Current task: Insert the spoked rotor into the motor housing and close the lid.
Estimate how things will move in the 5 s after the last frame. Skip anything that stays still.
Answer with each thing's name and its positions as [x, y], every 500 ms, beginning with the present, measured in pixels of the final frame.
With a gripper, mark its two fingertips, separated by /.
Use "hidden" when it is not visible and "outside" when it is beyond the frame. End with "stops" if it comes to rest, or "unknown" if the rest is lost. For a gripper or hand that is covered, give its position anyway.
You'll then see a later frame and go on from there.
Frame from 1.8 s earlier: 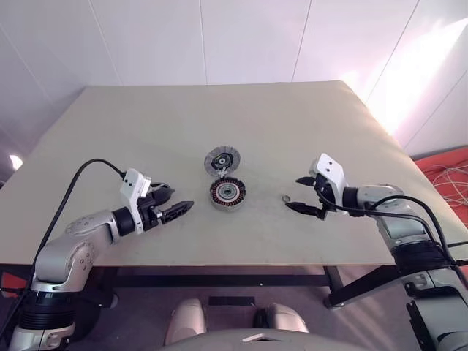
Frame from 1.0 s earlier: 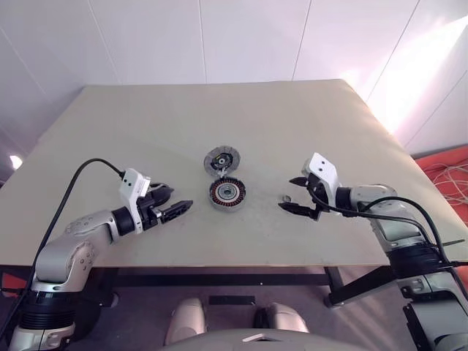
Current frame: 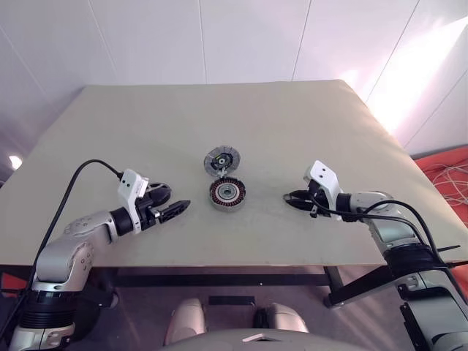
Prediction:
small metal ring: [287, 197] [262, 178] [236, 187] [226, 190] [225, 192] [225, 192] [225, 192] hidden hidden hidden [225, 192]
left gripper: [191, 201]/[172, 189] [191, 199]/[172, 188] [190, 198]/[170, 187] [190, 197]/[170, 187] [190, 197]/[170, 186] [190, 196]/[170, 186] [190, 196]/[170, 186] [189, 197]/[169, 186] [189, 197]/[169, 186] [188, 197]/[168, 186] [175, 196]/[163, 186]
right gripper: [286, 201]/[289, 194] [261, 181]/[264, 174] [234, 188]/[237, 180] [223, 191]/[227, 184] [223, 193]/[227, 187] [222, 195]/[226, 183] [221, 191]/[224, 183] [218, 190]/[220, 187] [220, 190]/[221, 187] [221, 189]/[222, 186] [230, 180]/[231, 177]

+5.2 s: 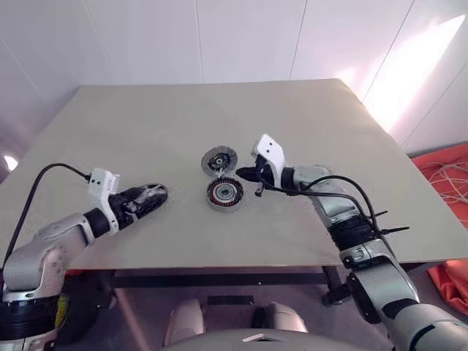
spoked rotor: [151, 195] [151, 195] [154, 194] [159, 193] [156, 194] [158, 192] [159, 189] [192, 182] [229, 175] [234, 184] [233, 186]
left gripper: [167, 195]/[160, 186] [151, 199]/[148, 197] [151, 196]/[149, 194] [151, 193]/[149, 189] [154, 189]/[154, 185] [150, 189]/[149, 186] [153, 188]/[152, 185] [183, 181]/[182, 177] [218, 173]/[216, 169] [224, 179]/[223, 175] [225, 180]/[224, 177]
right gripper: [235, 173]/[236, 171] [254, 165]/[254, 163] [259, 171]/[260, 169] [265, 178]/[266, 176] [265, 178]/[265, 175] [265, 175]/[265, 173] [265, 172]/[265, 170] [271, 175]/[272, 173] [278, 179]/[279, 177] stops

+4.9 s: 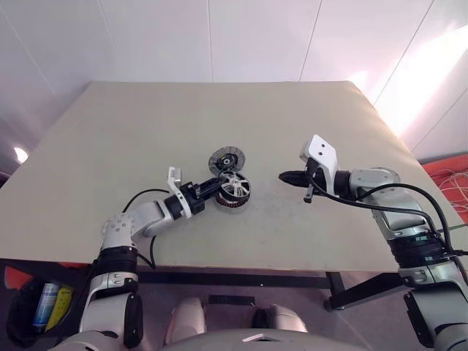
spoked rotor: [233, 186] [232, 185] [231, 187] [225, 188] stops
left gripper: [225, 181]/[224, 177] [224, 180]/[223, 176] [219, 179]/[218, 173] [181, 173]/[182, 162] [175, 170]/[177, 160] [176, 163]/[178, 159] [175, 161]/[176, 158] stops
right gripper: [279, 177]/[279, 175] [278, 175]/[279, 173] [277, 174]/[278, 172] [277, 174]/[278, 172] [254, 163]/[254, 161] [231, 175]/[232, 173] [224, 182]/[225, 180] [241, 178]/[241, 176] [239, 181]/[240, 179] [237, 183]/[238, 181] [241, 181]/[241, 178]

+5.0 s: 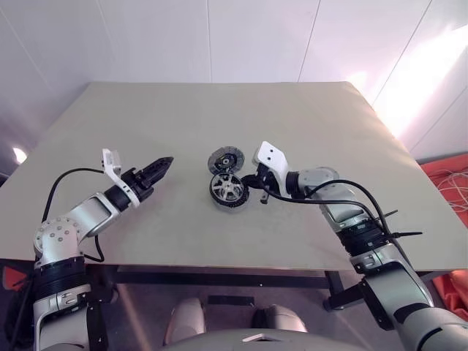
spoked rotor: [227, 189] [227, 189] [227, 189] [233, 188] [237, 187] [242, 189] stops
left gripper: [172, 160]/[173, 157] [201, 173]/[203, 170] [210, 177]/[211, 175] [221, 174]/[221, 171] [234, 180]/[233, 177] [213, 176]/[213, 173] [195, 170]/[196, 167] [187, 167]/[189, 164] [177, 162]/[179, 159] [173, 159]/[174, 156] [175, 158]/[176, 155]
right gripper: [241, 181]/[241, 178] [254, 166]/[254, 164] [255, 165]/[256, 163] [255, 164]/[256, 162] [256, 164]/[257, 162] [256, 164]/[257, 162] [262, 173]/[263, 171] [245, 180]/[246, 178] [227, 183]/[228, 181] [223, 182]/[224, 179] [238, 174]/[238, 172]

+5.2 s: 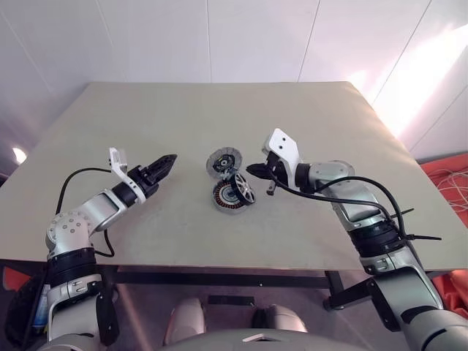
left gripper: [175, 157]/[177, 154] [170, 156]/[172, 153] [165, 155]/[167, 152] [164, 155]/[166, 152] [166, 154]/[167, 151] [175, 154]/[176, 151] [175, 155]/[176, 152] [171, 156]/[173, 154] [172, 156]/[173, 153] [174, 153]/[175, 150] [173, 162]/[174, 159]
right gripper: [246, 170]/[246, 167] [234, 180]/[234, 177] [219, 185]/[220, 183] [216, 180]/[216, 177] [223, 175]/[225, 170] [260, 181]/[267, 169] [252, 198]/[259, 173] [238, 182]/[246, 154] [234, 183]/[234, 156] [244, 194]/[231, 181] [237, 192]/[228, 183]

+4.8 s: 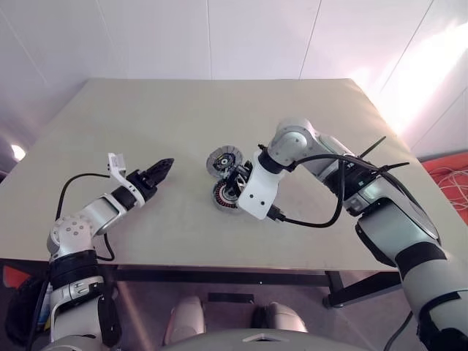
right gripper: [235, 194]/[227, 186] [239, 189]/[230, 179] [237, 189]/[229, 178] [239, 187]/[231, 177] [243, 185]/[234, 174] [248, 184]/[239, 169] [263, 161]/[267, 148] [272, 171]/[270, 161] [272, 194]/[262, 185] [260, 199]/[250, 187] [252, 194]/[243, 181]

